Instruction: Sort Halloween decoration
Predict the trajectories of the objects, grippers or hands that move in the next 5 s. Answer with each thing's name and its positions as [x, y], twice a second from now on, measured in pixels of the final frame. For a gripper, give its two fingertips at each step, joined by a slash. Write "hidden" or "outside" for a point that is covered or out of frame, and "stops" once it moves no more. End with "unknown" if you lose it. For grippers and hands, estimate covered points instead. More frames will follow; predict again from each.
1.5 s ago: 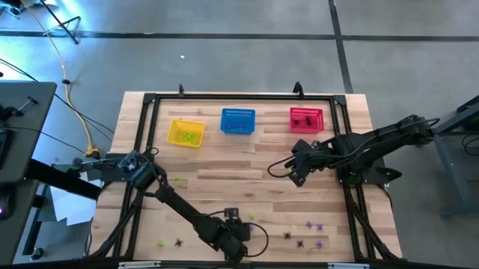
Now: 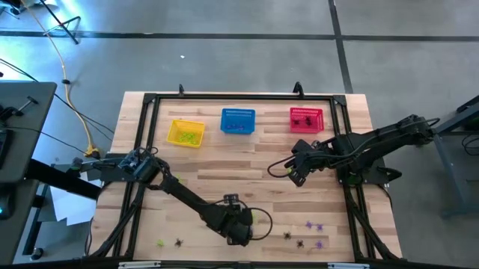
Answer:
black toy spider: hidden hidden hidden hidden hidden hidden hidden hidden [223, 159] [228, 168] [236, 172]
robot's left gripper: [240, 212]/[241, 220] [237, 215]/[238, 218] [238, 217]/[238, 217] [226, 198]/[226, 198] [230, 171]/[230, 171] [256, 166]/[256, 166] [255, 169]/[255, 169] [237, 162]/[237, 162] [223, 159]/[223, 159] [227, 166]/[227, 166] [235, 172]/[235, 172]
robot's right gripper: [292, 169]/[295, 164] [292, 168]/[295, 164] [292, 168]/[295, 164] [291, 169]/[295, 164] [291, 169]/[295, 164] [291, 169]/[295, 164] [286, 166]/[289, 161] [281, 164]/[285, 159] [277, 167]/[280, 162] [250, 163]/[251, 155] [241, 169]/[241, 161]

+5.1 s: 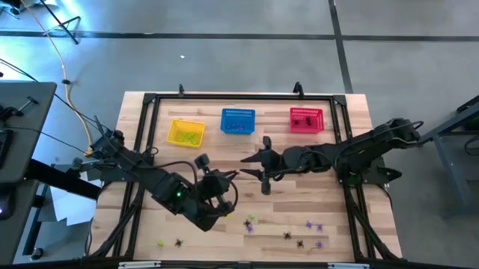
black toy spider: [237, 173] [240, 174] [243, 175] [256, 160] [272, 142] hidden hidden hidden [314, 123] stops
robot's left gripper: [236, 171]/[236, 171] [244, 171]/[244, 171] [246, 172]/[246, 172] [246, 173]/[247, 178] [234, 174]/[236, 182] [227, 164]/[230, 171] [228, 155]/[230, 163] [223, 150]/[226, 157] [219, 160]/[223, 166] [216, 169]/[221, 176] [217, 167]/[222, 172]
robot's right gripper: [240, 170]/[241, 162] [240, 177]/[240, 169] [240, 176]/[240, 174] [241, 177]/[241, 177] [279, 143]/[279, 143] [306, 122]/[306, 122] [309, 120]/[311, 119] [302, 139]/[306, 136] [301, 171]/[305, 167] [301, 175]/[304, 170] [303, 175]/[304, 173]

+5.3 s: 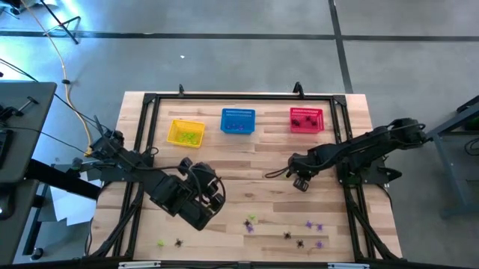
purple toy spider: hidden hidden [263, 161] hidden hidden hidden [237, 125] stops
robot's left gripper: [215, 171]/[221, 177] [212, 180]/[217, 187] [202, 181]/[207, 188] [202, 176]/[206, 183] [202, 176]/[206, 183] [202, 176]/[206, 183] [202, 177]/[206, 184] [198, 176]/[202, 182] [201, 182]/[206, 188] [203, 192]/[207, 198] [203, 194]/[207, 201]
robot's right gripper: [302, 177]/[302, 177] [288, 179]/[288, 179] [258, 156]/[258, 156] [237, 131]/[237, 131] [239, 122]/[239, 122] [240, 124]/[242, 121] [260, 140]/[263, 136] [288, 195]/[290, 189] [291, 224]/[294, 219] [286, 237]/[289, 232] [289, 237]/[291, 232]

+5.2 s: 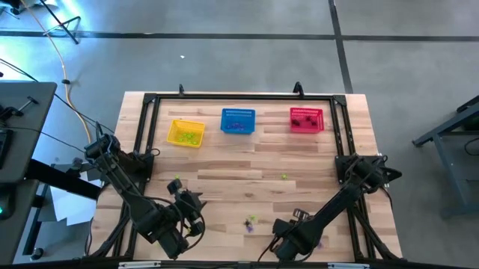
black toy spider: hidden hidden hidden hidden hidden [282, 141] [291, 126] hidden hidden hidden [305, 124]
robot's left gripper: [203, 194]/[207, 201] [204, 193]/[208, 200] [204, 193]/[208, 200] [205, 193]/[208, 200] [205, 193]/[208, 200] [206, 191]/[209, 198] [209, 182]/[213, 189] [210, 179]/[214, 186] stops
robot's right gripper: [289, 237]/[291, 231] [289, 234]/[290, 232] [290, 230]/[290, 230] [296, 207]/[296, 207] [298, 167]/[298, 167] [304, 140]/[304, 140] [305, 118]/[305, 118] [308, 121]/[308, 121] [309, 123]/[309, 123] [308, 126]/[312, 123] [304, 137]/[309, 133]

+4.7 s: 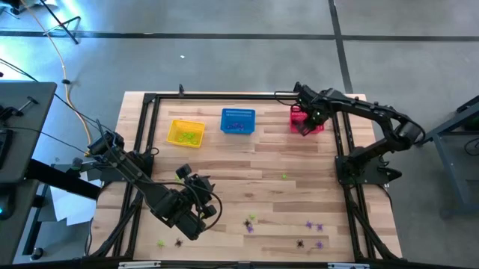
black toy spider: [300, 244] [300, 244] hidden hidden hidden hidden hidden hidden [294, 143] [295, 121] hidden
robot's left gripper: [211, 177]/[215, 183] [209, 181]/[213, 187] [209, 183]/[212, 189] [208, 183]/[212, 190] [206, 188]/[210, 195] [205, 191]/[209, 198] [205, 191]/[209, 198] [206, 190]/[209, 197] [209, 182]/[213, 188] [211, 178]/[214, 185] [212, 173]/[216, 180]
robot's right gripper: [310, 127]/[314, 124] [305, 160]/[309, 156] [298, 226]/[302, 221] [297, 247]/[301, 242] [299, 246]/[302, 241] [302, 239]/[303, 239] [302, 236]/[302, 236] [305, 199]/[305, 199] [314, 138]/[314, 138] [311, 111]/[311, 111] [305, 123]/[305, 123]

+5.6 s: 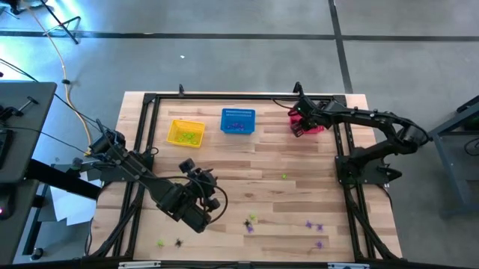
green toy spider: [284, 176] [284, 176] [284, 176] hidden hidden hidden hidden hidden hidden hidden [200, 132]
robot's left gripper: [213, 170]/[217, 176] [213, 171]/[217, 178] [211, 177]/[215, 183] [211, 177]/[215, 183] [209, 182]/[213, 188] [207, 187]/[211, 194] [207, 186]/[211, 193] [208, 186]/[211, 192] [207, 184]/[211, 190] [195, 181]/[199, 187] [196, 179]/[201, 186]
robot's right gripper: [303, 124]/[307, 122] [306, 122]/[311, 118] [298, 173]/[302, 168] [287, 187]/[290, 182] [282, 176]/[285, 170] [284, 180]/[287, 175] [284, 181]/[287, 176] [285, 180]/[285, 180] [255, 169]/[255, 169] [223, 141]/[223, 141] [198, 131]/[198, 131]

